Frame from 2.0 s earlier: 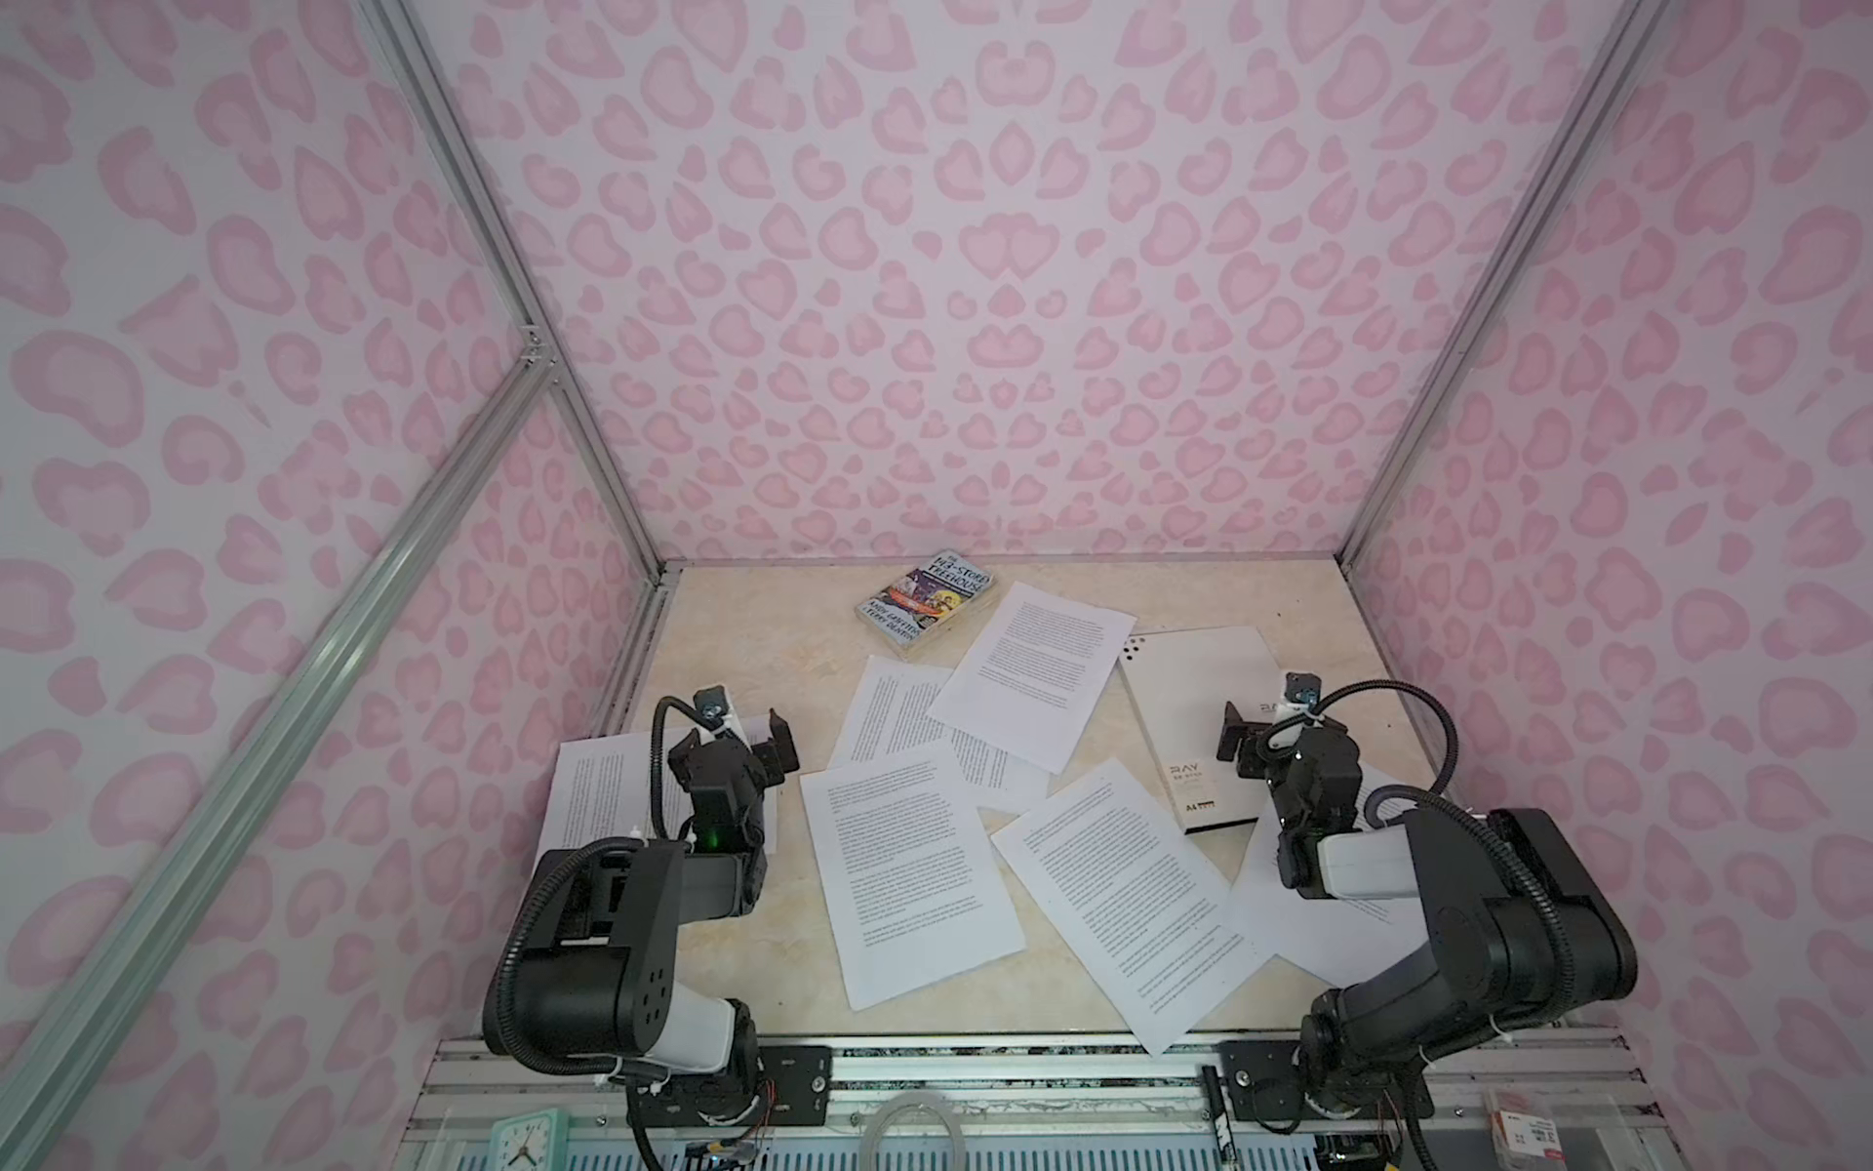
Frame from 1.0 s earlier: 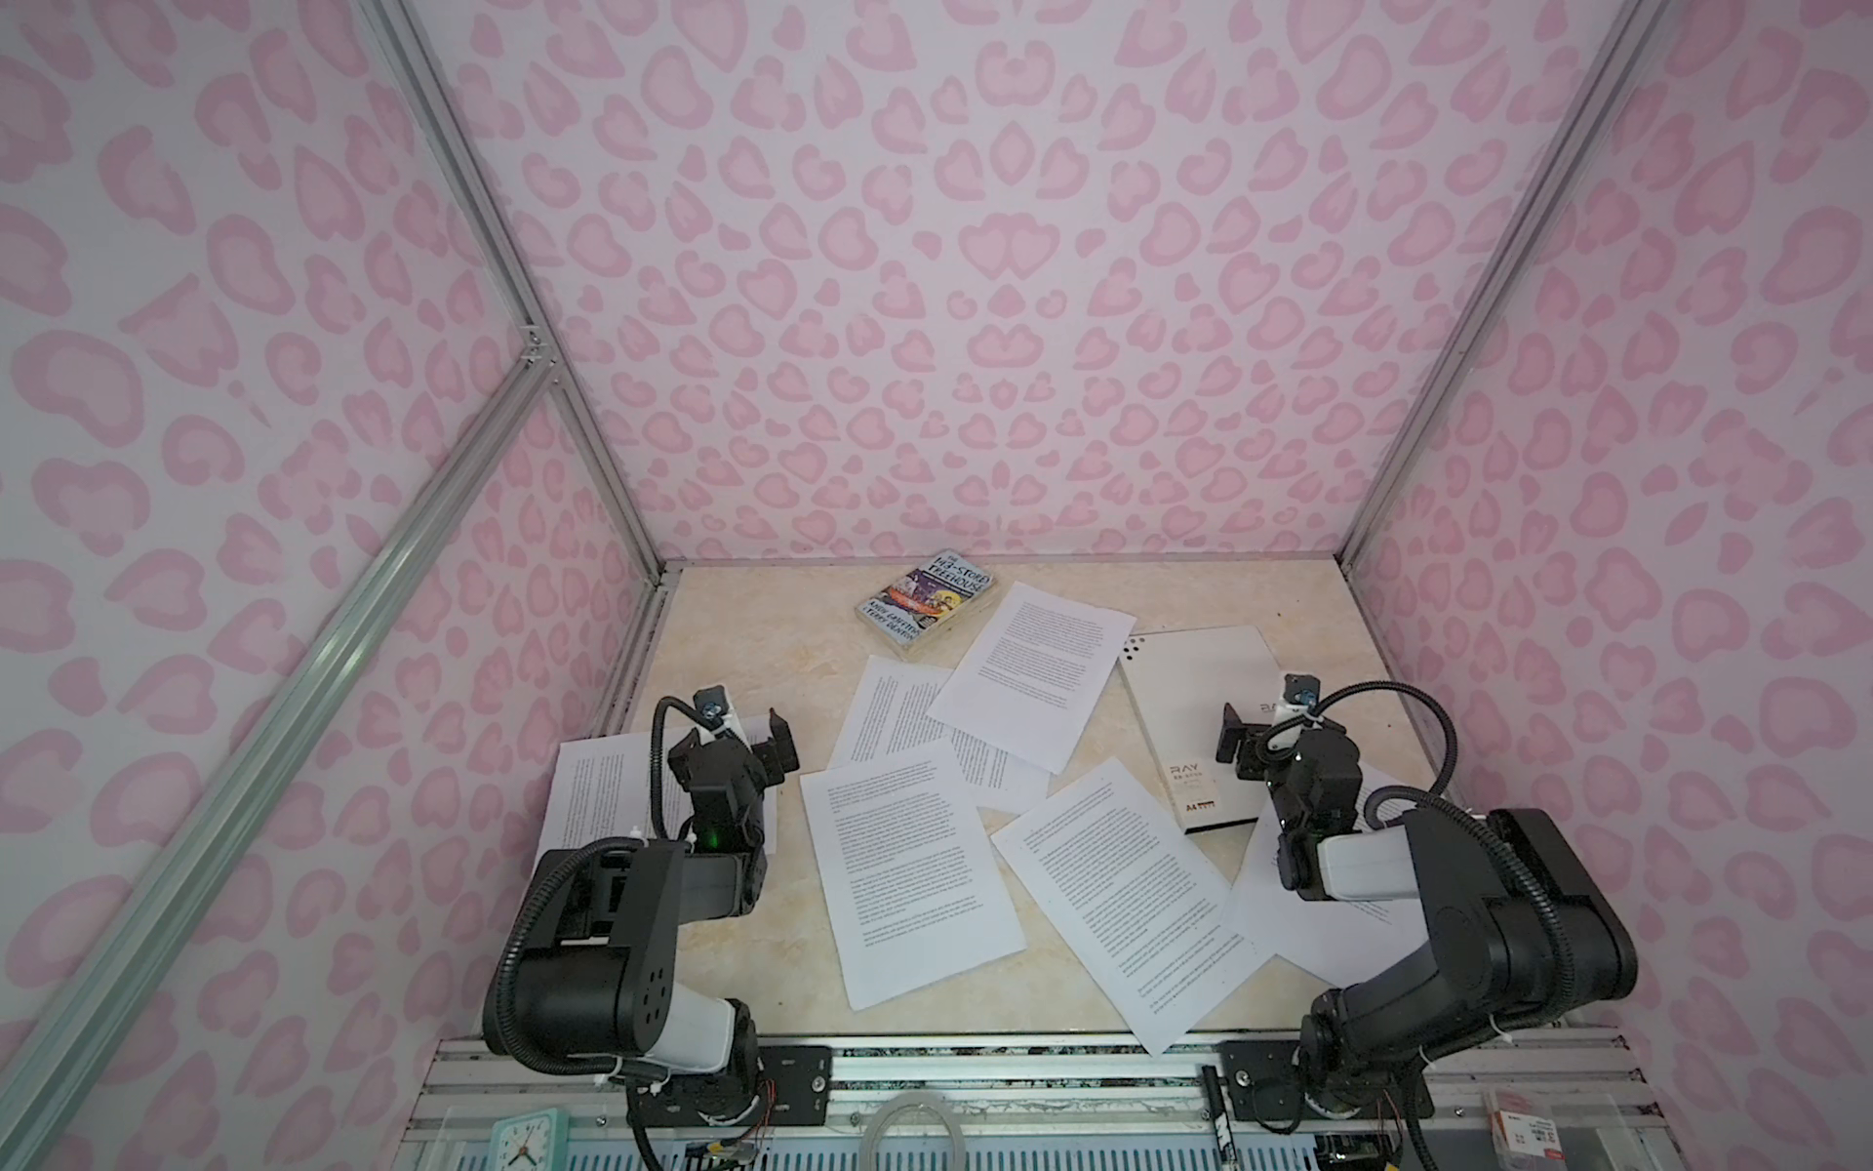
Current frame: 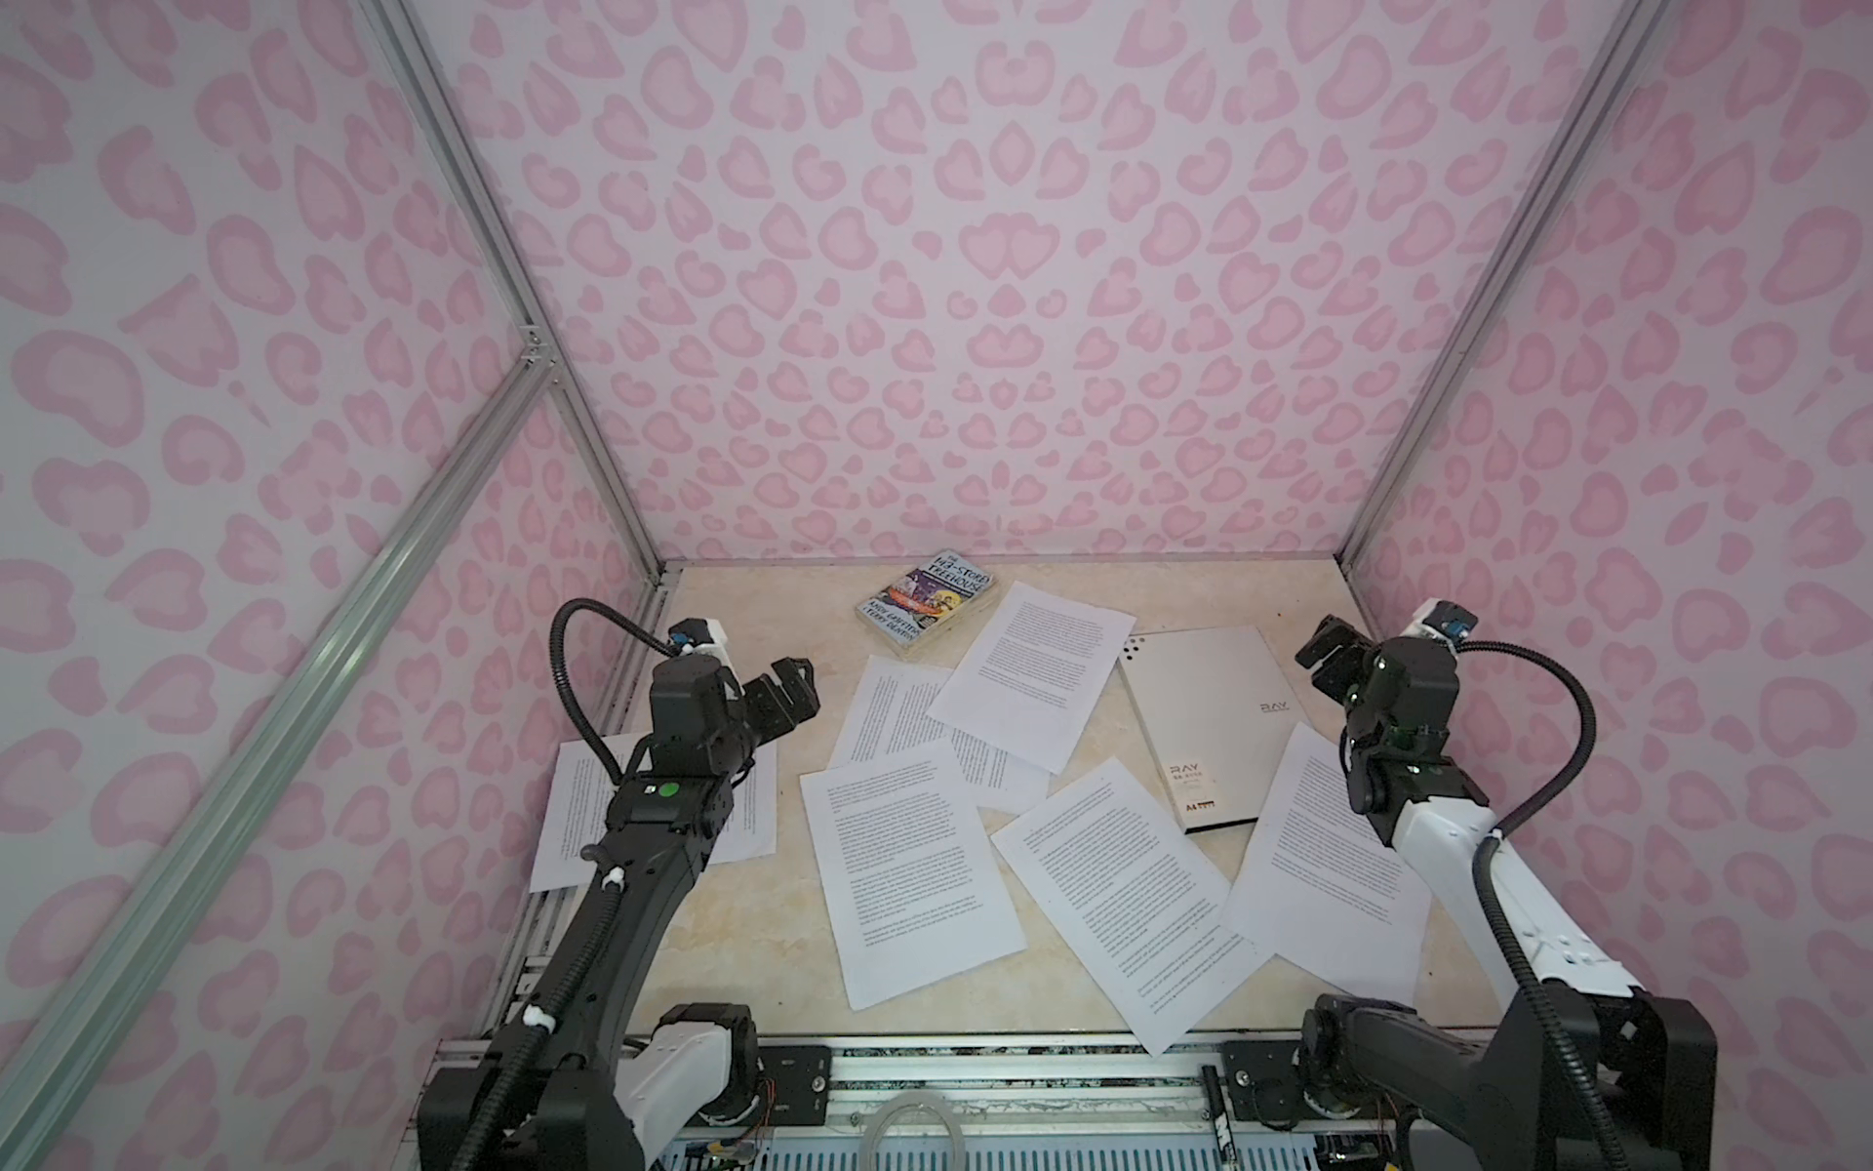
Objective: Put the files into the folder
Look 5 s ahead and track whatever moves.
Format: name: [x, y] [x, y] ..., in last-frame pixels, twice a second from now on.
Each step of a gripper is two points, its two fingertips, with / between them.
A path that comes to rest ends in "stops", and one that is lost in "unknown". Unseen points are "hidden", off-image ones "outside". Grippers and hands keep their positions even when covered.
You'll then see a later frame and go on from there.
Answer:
beige folder with black interior: [1214, 723] [1214, 723] [1217, 723] [1220, 722] [1217, 716] [1220, 701] [1236, 668] [1263, 611] [1238, 642] [1200, 665] [1186, 686]
robot's left gripper: [745, 694]/[807, 664] [803, 783]/[865, 767] [820, 794]/[883, 786] [827, 798]/[892, 795] [828, 802]/[893, 799] [831, 803]/[896, 801] stops
robot's right gripper: [1330, 620]/[1397, 666] [1225, 732]/[1265, 785] [1219, 783]/[1249, 844] [1234, 776]/[1246, 829] [1221, 765]/[1226, 802] [1222, 749]/[1220, 775] [1230, 732]/[1229, 736] [1259, 632]/[1260, 633] [1191, 651]/[1193, 651] [1134, 687]/[1137, 686] [1082, 742]/[1137, 709]

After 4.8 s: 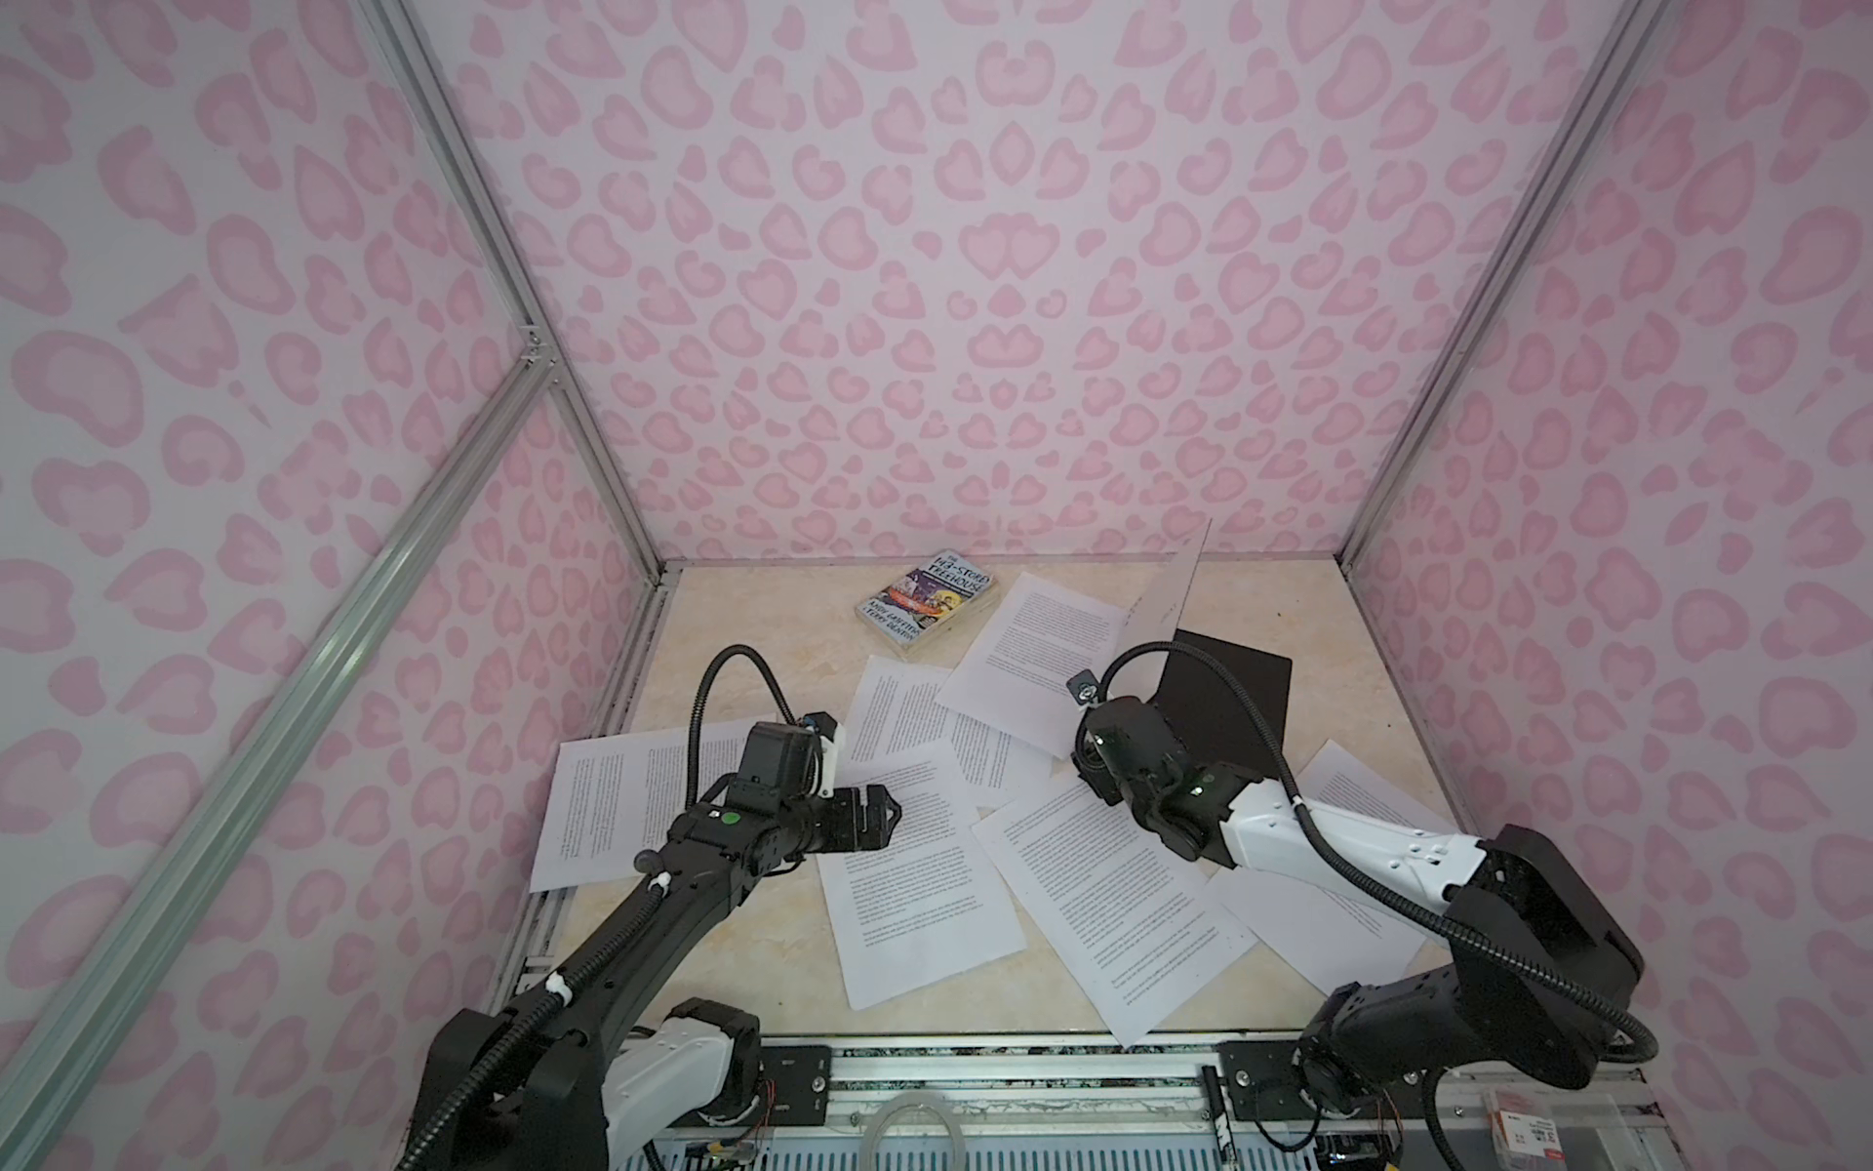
beige folder with black interior: [1197, 685] [1164, 687] [1125, 689] [1105, 693] [1106, 694] [1105, 692] [1101, 689] [1098, 688] [1097, 688] [1101, 675] [1110, 703]
robot's right gripper: [1090, 743]/[1137, 713] [1059, 713]/[1126, 676] [973, 674]/[1036, 642] [1114, 664]/[1151, 677] [1116, 689]/[1129, 700] [1114, 697]/[1121, 704] [1112, 698]/[1115, 702] [1104, 697]/[1111, 704] [1103, 702]/[1106, 706] [1105, 674]/[1105, 675] [1113, 692]/[1114, 693]

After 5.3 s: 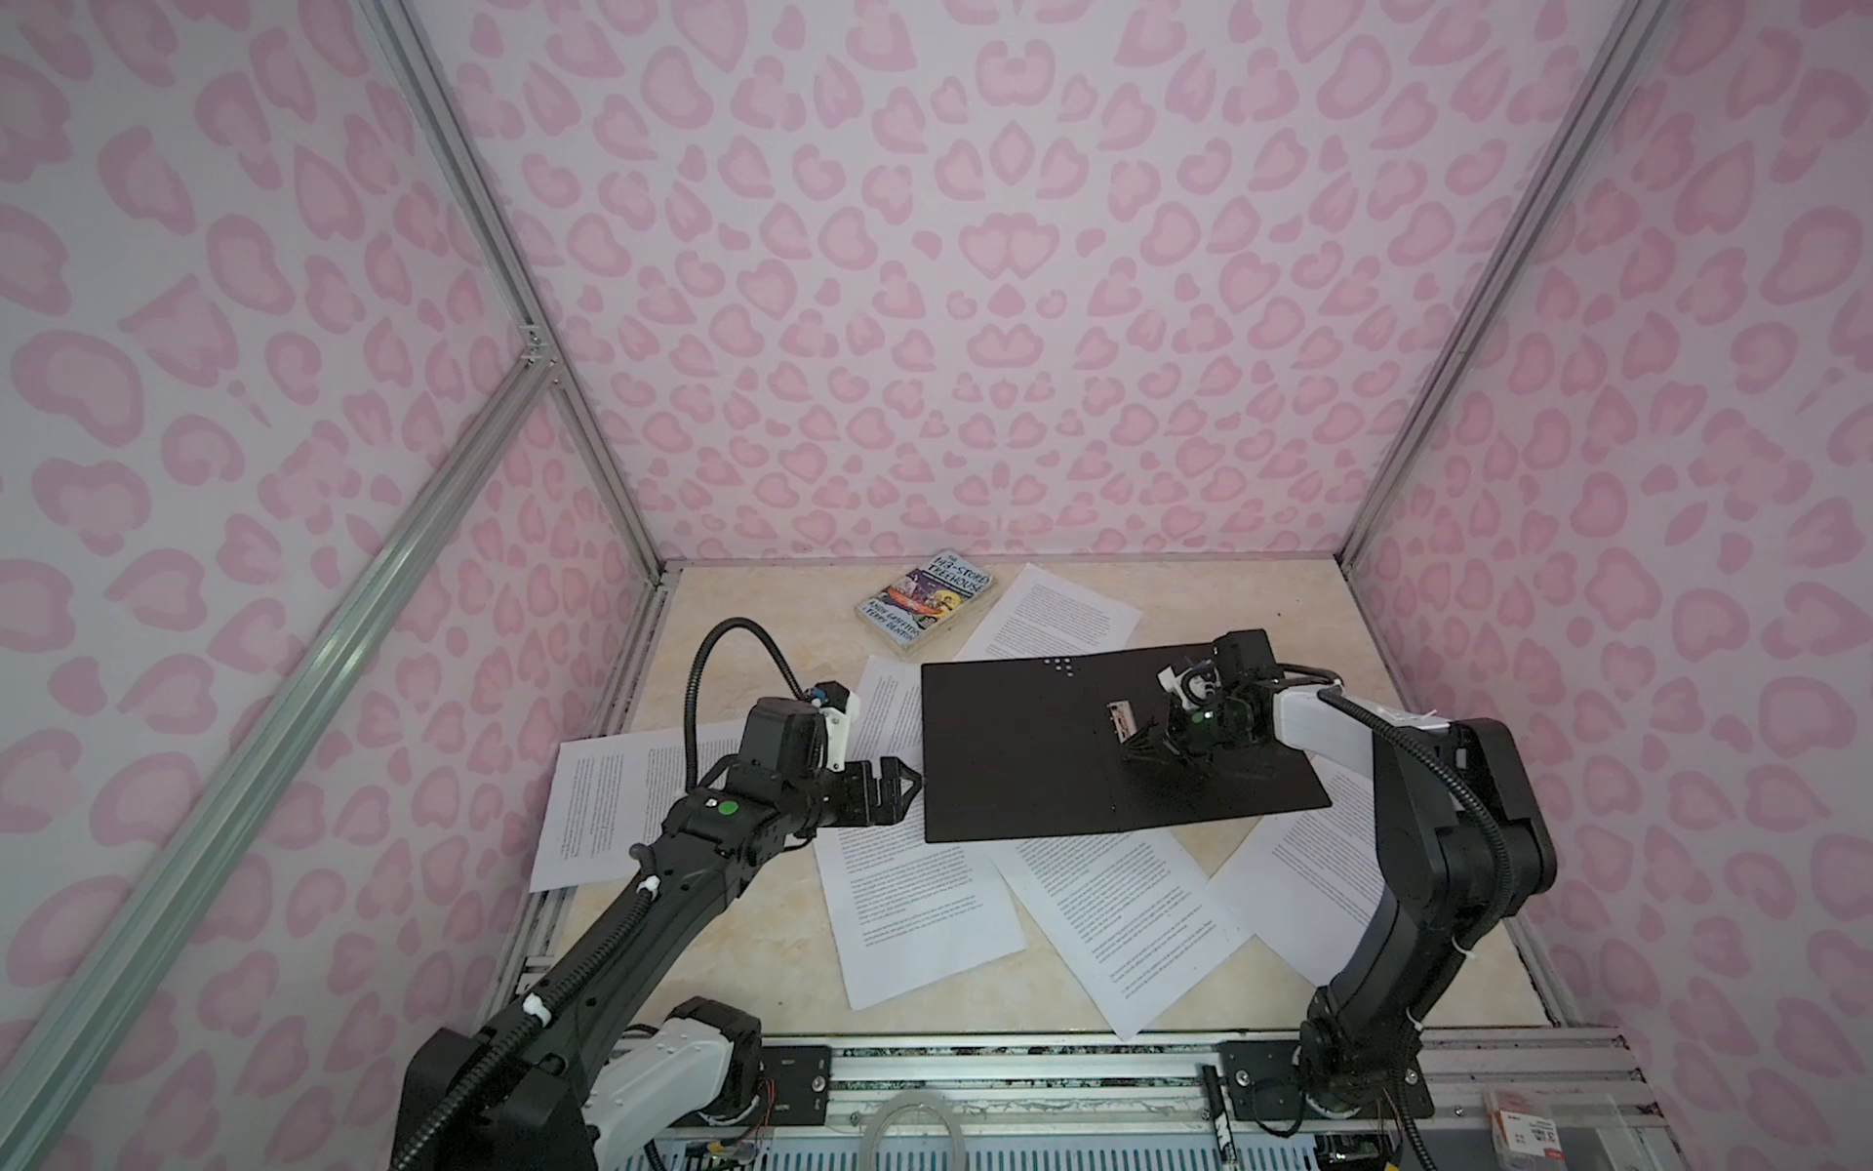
robot's left gripper: [857, 784]/[920, 781] [911, 785]/[971, 777] [952, 788]/[1009, 777] stops
robot's right gripper: [1122, 747]/[1123, 748] [1125, 751]/[1126, 752] [1122, 747]/[1126, 751] [1124, 741]/[1133, 748] [1124, 755]/[1129, 759] [1122, 754]/[1128, 758] [1121, 756]/[1122, 756] [1126, 760]/[1127, 761] [1122, 725]/[1130, 731] [1130, 737]/[1137, 742] [1109, 681]/[1116, 686]

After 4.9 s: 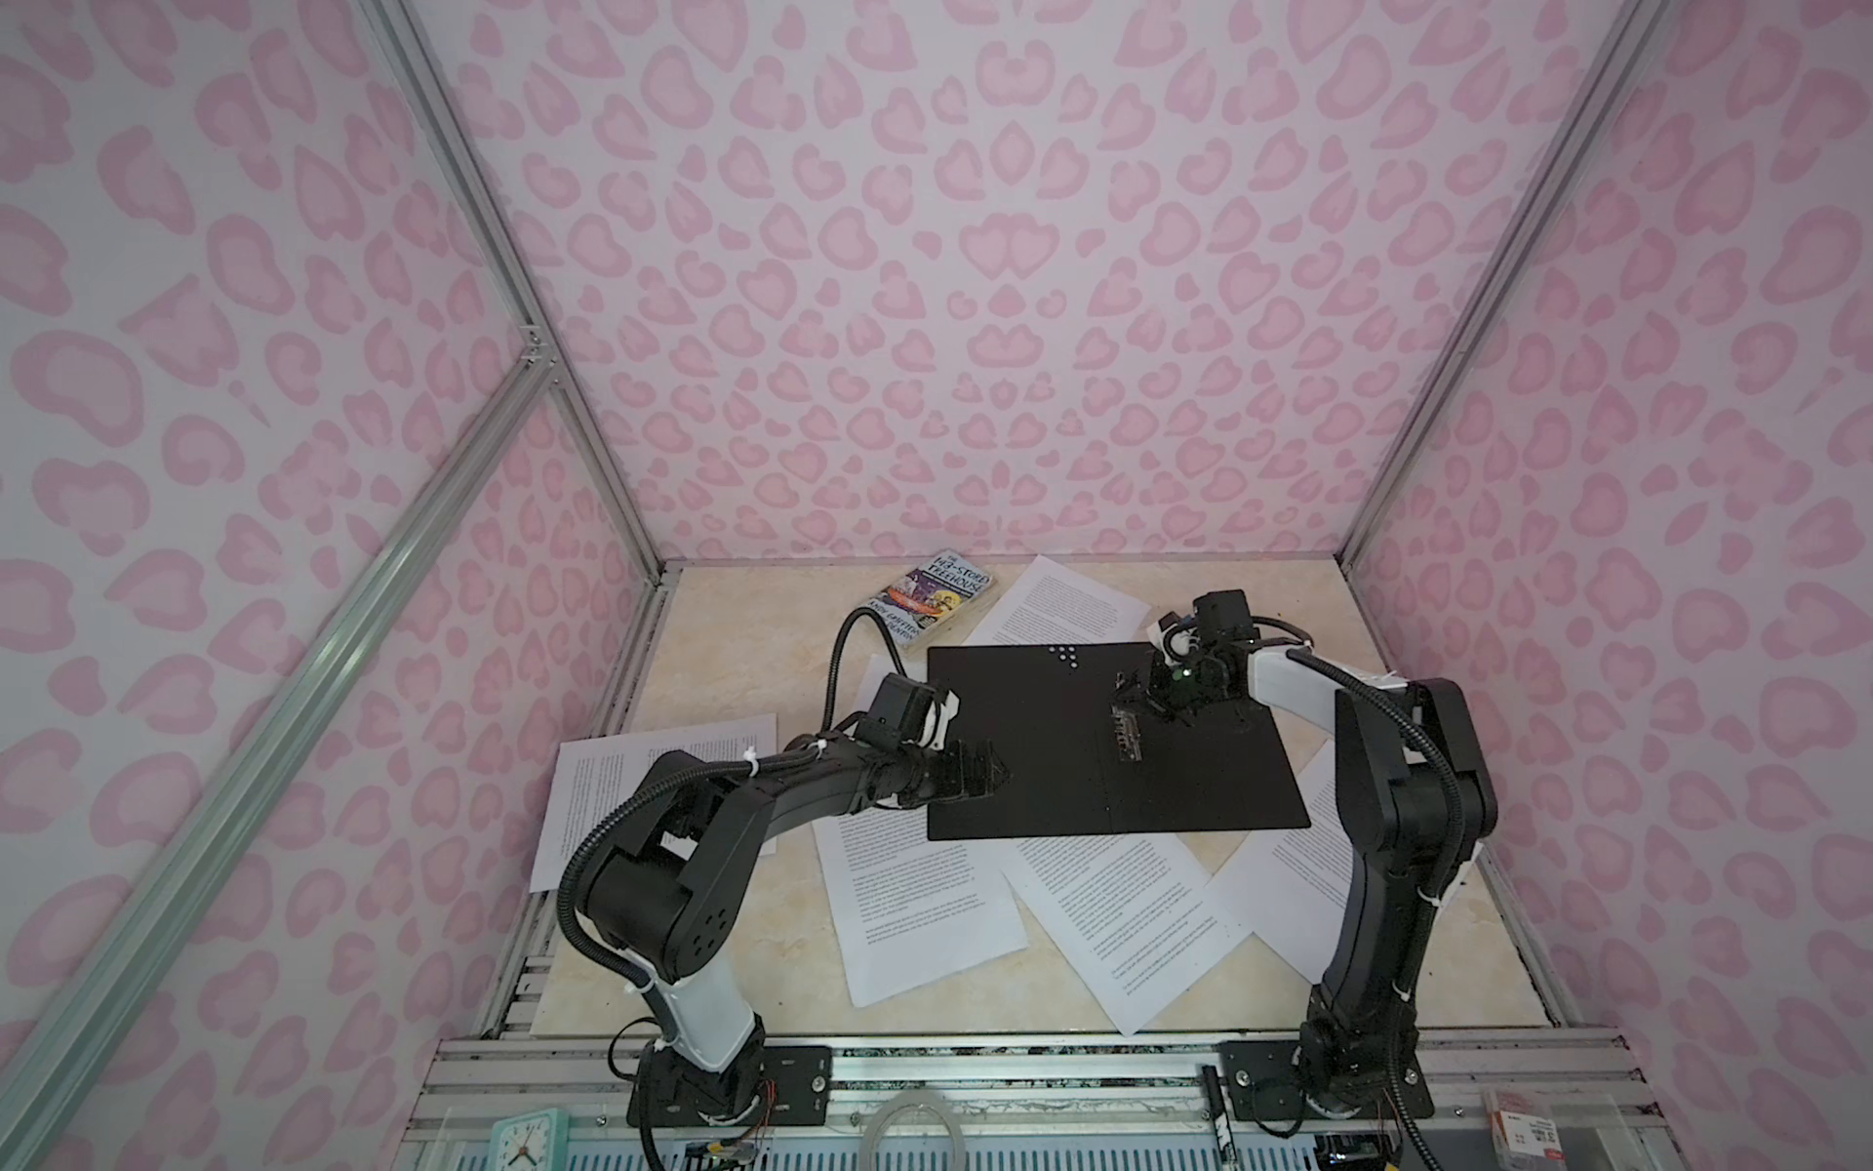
printed white paper sheet: [907, 869] [907, 869] [907, 869] [907, 869] [907, 869] [907, 869] [917, 864] [931, 866] [935, 865] [927, 830] [902, 747]
robot's left gripper: [948, 793]/[1005, 782] [953, 785]/[1011, 773] [928, 686]/[990, 676] [821, 879]/[880, 835] [803, 929]/[861, 878] [815, 885]/[861, 834] [835, 861]/[870, 819] [854, 868]/[878, 829] [868, 869]/[890, 842] [880, 840]/[883, 837] [834, 739]/[835, 738]
robot's right gripper: [1111, 698]/[1118, 703] [1112, 636]/[1123, 644] [1102, 639]/[1120, 649] [1084, 699]/[1134, 715] [1083, 768]/[1130, 780] [1074, 758]/[1115, 779] [1055, 736]/[1090, 759] [1049, 735]/[1076, 760] [1041, 737]/[1068, 763] [1048, 721]/[1074, 746] [1118, 689]/[1150, 720]

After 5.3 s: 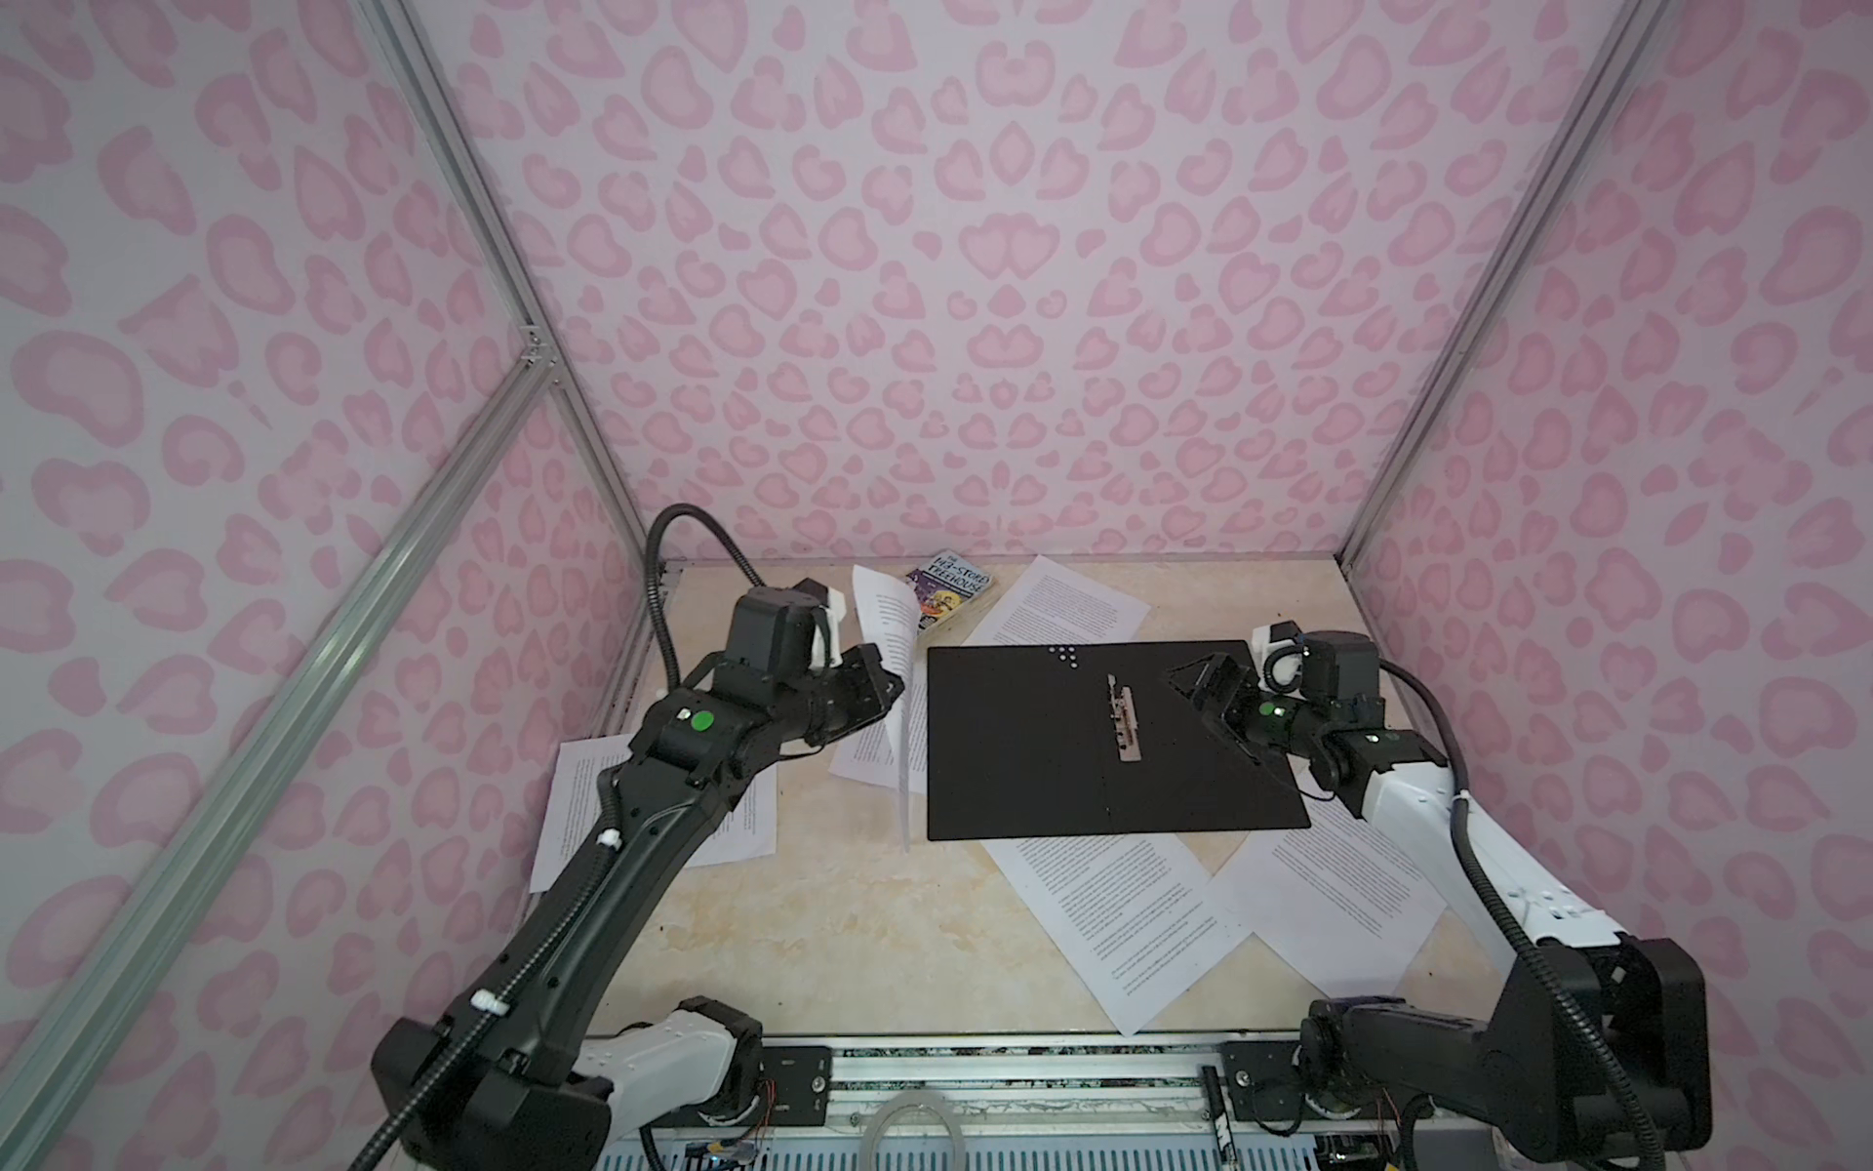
printed white paper sheet: [887, 697] [1159, 685] [1135, 755] [1097, 758] [1089, 761] [1091, 766] [1120, 752] [1155, 734] [1190, 715] stops
robot's left gripper: [902, 683]/[904, 682] [1151, 678]/[1153, 677] [1093, 708]/[1095, 707] [1043, 724]/[1044, 724] [1033, 731]/[1034, 731] [1034, 741]/[1036, 741] [1041, 740]/[1042, 739] [1010, 731]/[1063, 700] [947, 727]/[1009, 720] [893, 769]/[957, 790] [902, 775]/[963, 798]
robot's right gripper: [1165, 675]/[1202, 715] [1228, 684]/[1263, 734] [1214, 706]/[1253, 754] [1153, 772]/[1198, 809] [1123, 792]/[1162, 821] [1117, 796]/[1146, 816] [1118, 808]/[1135, 820] [1158, 763]/[1161, 764] [1245, 728]/[1248, 728] [1276, 724]/[1279, 724] [1244, 727]/[1247, 727]

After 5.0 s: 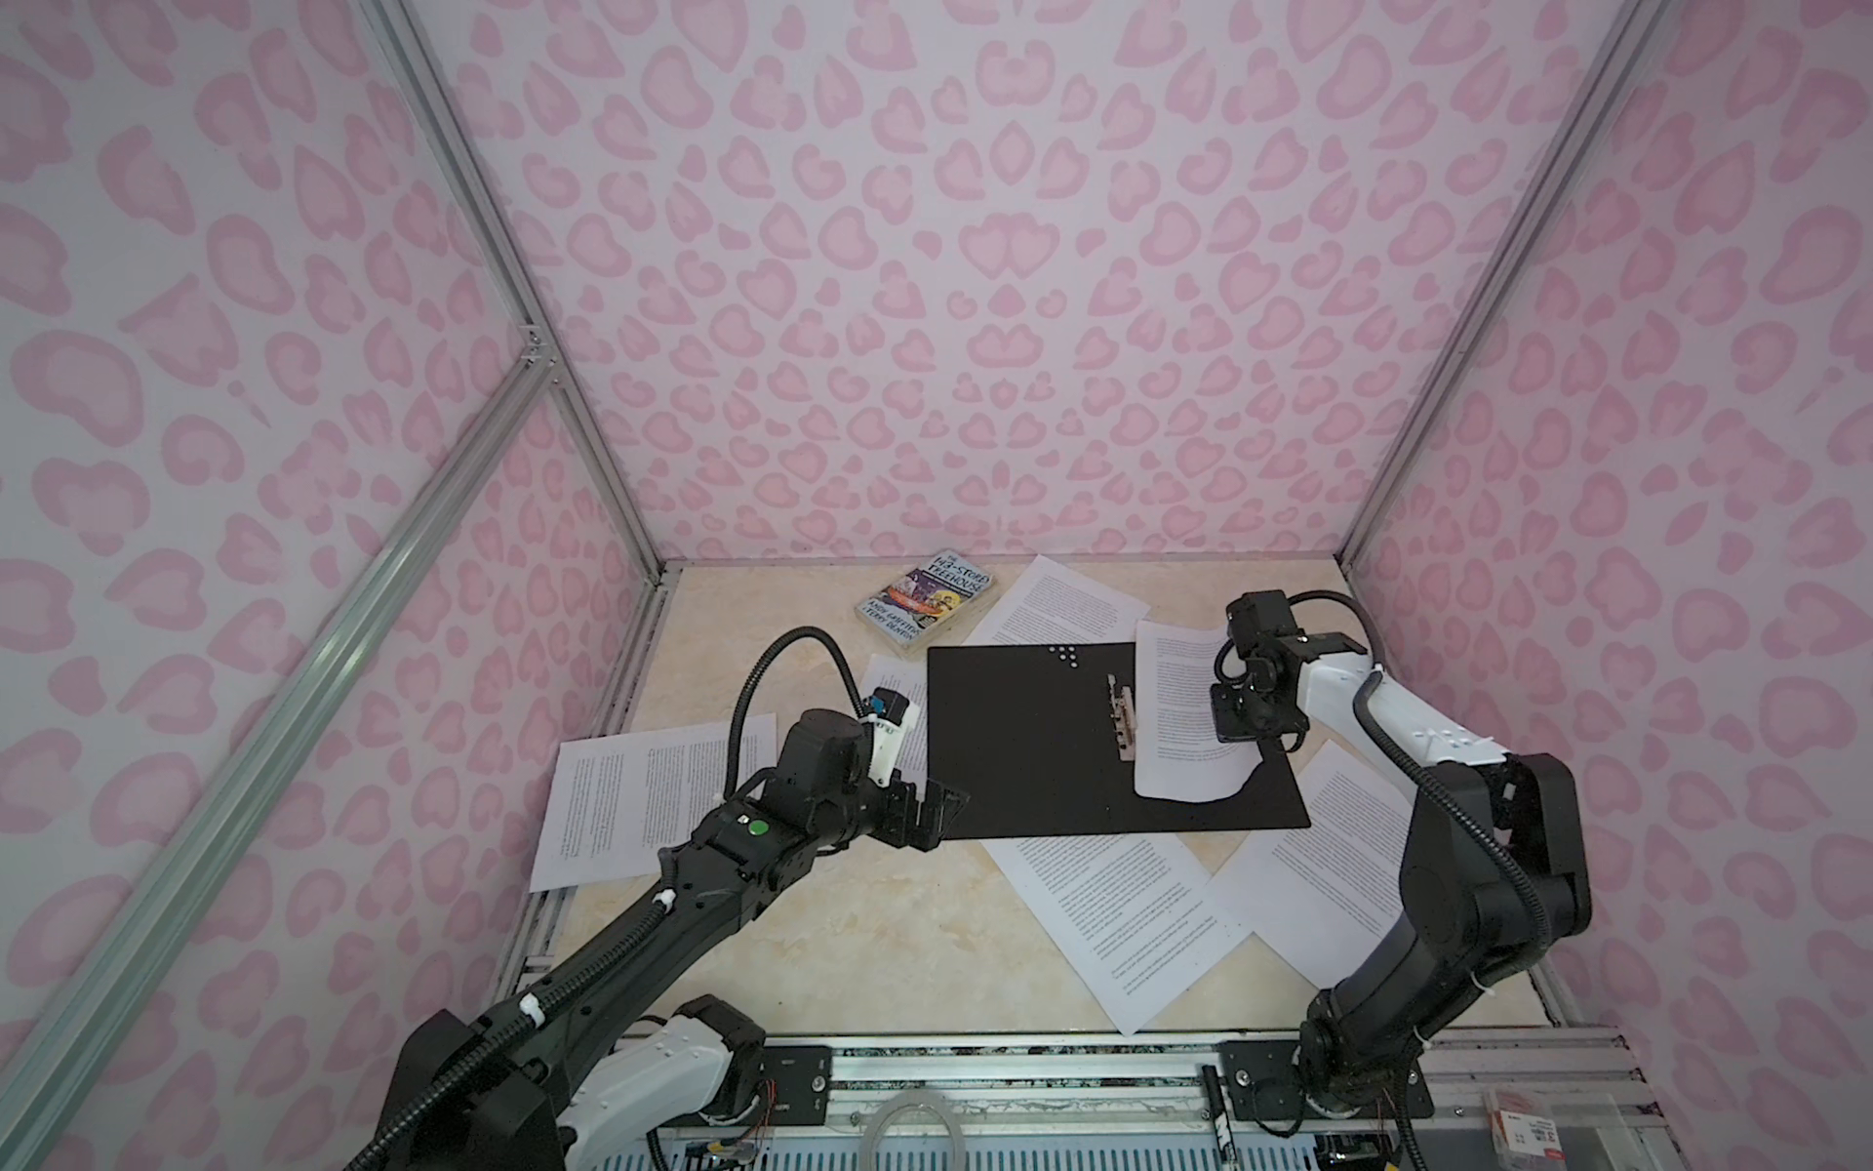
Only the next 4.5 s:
robot's right gripper: [1244, 727]/[1247, 727] [1239, 737]/[1242, 736] [1250, 753]/[1253, 753] [1247, 748]/[1250, 747] [1242, 751]/[1245, 750] [1238, 757]/[1247, 755] [1233, 758]/[1252, 754] [1234, 755]/[1252, 752] [1234, 752]/[1253, 749] [1224, 749]/[1296, 740]

